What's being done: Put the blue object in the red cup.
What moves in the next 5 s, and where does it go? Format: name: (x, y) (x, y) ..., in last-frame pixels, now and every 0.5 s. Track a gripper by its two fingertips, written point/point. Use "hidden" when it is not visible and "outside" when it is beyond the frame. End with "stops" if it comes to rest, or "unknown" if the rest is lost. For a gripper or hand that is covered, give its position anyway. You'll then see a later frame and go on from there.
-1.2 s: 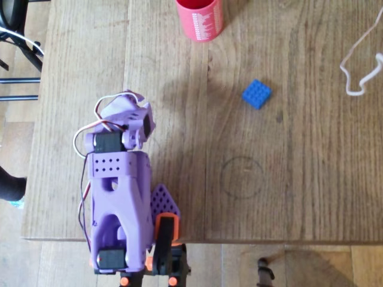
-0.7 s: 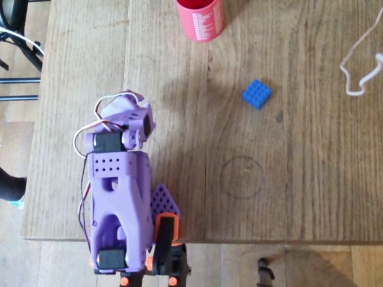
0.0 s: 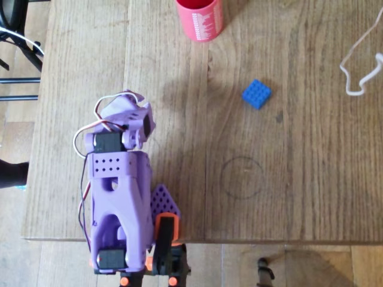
blue toy brick: (257, 94) (257, 94) (257, 94) (257, 94) (257, 94) (257, 94) (257, 94) (257, 94) (257, 96) (268, 92) (307, 60)
purple robot gripper: (154, 126)/(152, 121) (154, 126)/(152, 121) (192, 111)/(193, 105) (231, 97)/(234, 89) (260, 85)/(266, 73) (250, 79)/(263, 55) (240, 93)/(258, 64) (243, 103)/(262, 74) (249, 110)/(266, 82) (261, 105)/(274, 82) (299, 73)/(313, 51)

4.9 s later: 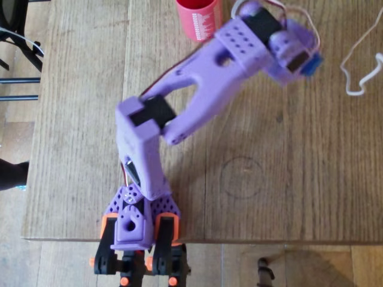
blue toy brick: (307, 60) hidden hidden hidden hidden hidden (202, 10) stops
purple robot gripper: (299, 73)/(313, 51) outside outside outside outside outside outside outside (154, 76)/(151, 67) (166, 108)/(164, 99) (168, 108)/(166, 99)

